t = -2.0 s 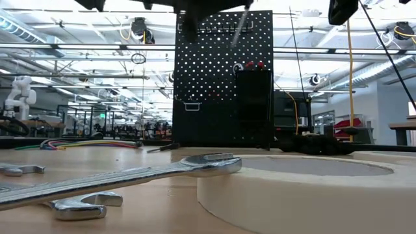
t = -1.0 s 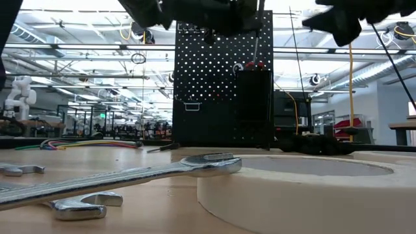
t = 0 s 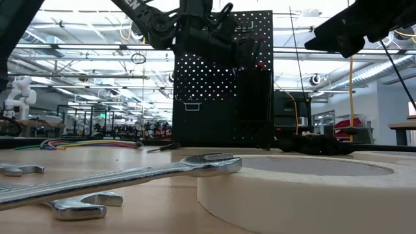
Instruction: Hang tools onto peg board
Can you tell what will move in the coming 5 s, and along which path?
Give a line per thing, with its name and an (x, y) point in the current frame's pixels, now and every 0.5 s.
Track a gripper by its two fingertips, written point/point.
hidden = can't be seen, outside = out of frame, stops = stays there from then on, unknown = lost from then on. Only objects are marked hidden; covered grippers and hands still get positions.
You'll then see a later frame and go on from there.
red and black screwdriver: (254, 66) (253, 88) stops
silver combination wrench: (114, 181) (114, 181) (114, 181) (114, 181) (114, 181) (114, 181) (114, 181) (116, 172) (151, 72) (176, 8) (190, 6)
robot's left gripper: (253, 62)/(254, 62) (244, 63)/(250, 62) (225, 24)/(227, 17) outside (136, 61)/(115, 1) (145, 129)/(133, 108) (130, 187)/(111, 184) (159, 203)/(156, 206) (191, 96)/(191, 95) (221, 12)/(222, 9) outside
robot's right gripper: (314, 33)/(306, 46) (314, 33)/(306, 46) (324, 10)/(309, 35) (321, 0)/(293, 29) outside/(280, 14) outside/(283, 27) (310, 5)/(284, 33) (310, 5)/(284, 33) outside/(288, 14) outside outside

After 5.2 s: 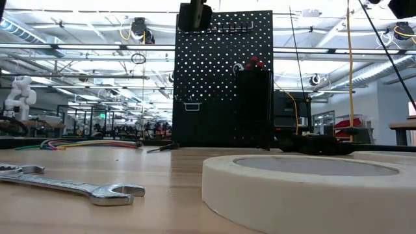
silver combination wrench: (198, 8) (209, 16) (212, 17) (215, 19) (300, 3) hidden hidden hidden (230, 5) hidden hidden
robot's left gripper: outside outside outside (278, 3)/outside (235, 18)/(240, 1) outside outside outside outside outside outside
robot's right gripper: outside outside (280, 22)/outside (276, 1)/outside (309, 22)/(308, 22) (300, 7)/(299, 7) outside (226, 17)/(226, 17) (229, 12)/(229, 13) outside outside

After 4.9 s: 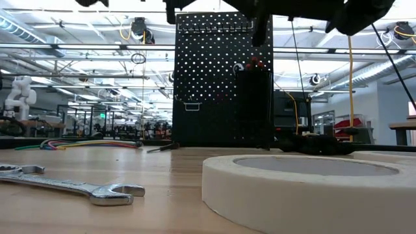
silver combination wrench: hidden hidden hidden hidden hidden (218, 1) (226, 12) (229, 21) (227, 26) (225, 32) (227, 38)
robot's left gripper: outside outside outside outside outside outside (233, 23)/(233, 23) (236, 31)/(236, 31) (230, 38)/(231, 38) (230, 39)/(231, 39) (233, 43)/(233, 43)
robot's right gripper: outside outside outside outside outside outside/(222, 6) outside/(258, 4) outside/(264, 7) (261, 2)/(265, 13) (261, 3)/(265, 14) (261, 6)/(265, 16)

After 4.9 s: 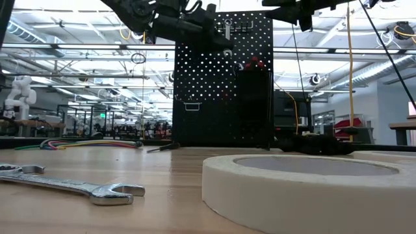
silver combination wrench: (228, 38) (227, 35) (228, 34) (228, 33) (228, 32) (228, 32) (228, 31) (231, 28) (229, 36) (229, 38) (228, 41)
robot's left gripper: (233, 45)/(233, 45) (233, 42)/(233, 41) (234, 40)/(234, 40) (234, 40)/(234, 40) (234, 38)/(234, 37) (233, 34)/(233, 34) (234, 38)/(234, 37) (237, 35)/(237, 35) (234, 43)/(234, 42) (234, 44)/(234, 44) (232, 49)/(232, 48)

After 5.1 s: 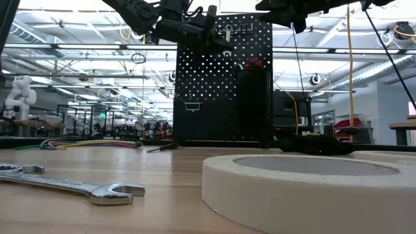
silver combination wrench: (13, 169) (13, 169) (13, 169) (13, 169) (13, 169) (13, 169) (13, 169) (13, 169) (13, 169) (13, 169) (66, 168)
robot's left gripper: (232, 49)/(232, 48) (233, 53)/(236, 46) (223, 70)/(229, 66) (213, 72)/(221, 71) (194, 66)/(201, 65) (149, 22)/(143, 5) outside outside outside outside (0, 154)/outside
robot's right gripper: (255, 9)/(259, 19) (255, 12)/(259, 21) (255, 15)/(259, 24) (256, 19)/(260, 28) (256, 21)/(259, 30) outside/(258, 20) outside/(243, 17) outside outside/(25, 68) outside/(27, 137) (50, 184)/(75, 176)

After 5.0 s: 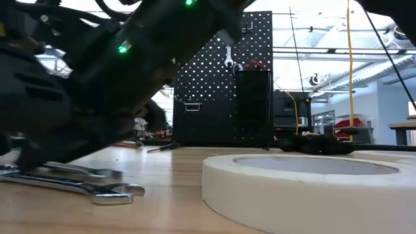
silver combination wrench: (66, 168) (95, 165) (105, 159) (107, 156) (111, 155) (112, 155) (115, 155) (155, 141) (202, 64) (255, 2) hidden
robot's left gripper: (0, 154)/outside (33, 135)/(13, 130) (54, 152)/(31, 162) (70, 160)/(53, 168) (57, 168)/(55, 169) (66, 161)/(65, 161) (65, 162)/(64, 162) (88, 129)/(78, 128) (127, 32)/(124, 25) outside outside
robot's right gripper: (50, 184)/(75, 176) (92, 190)/(94, 188) (86, 179)/(87, 179) (85, 178)/(85, 178) (86, 156)/(90, 155) (146, 143)/(152, 139) (153, 170)/(158, 166) (187, 152)/(187, 152) (206, 59)/(206, 60) outside outside

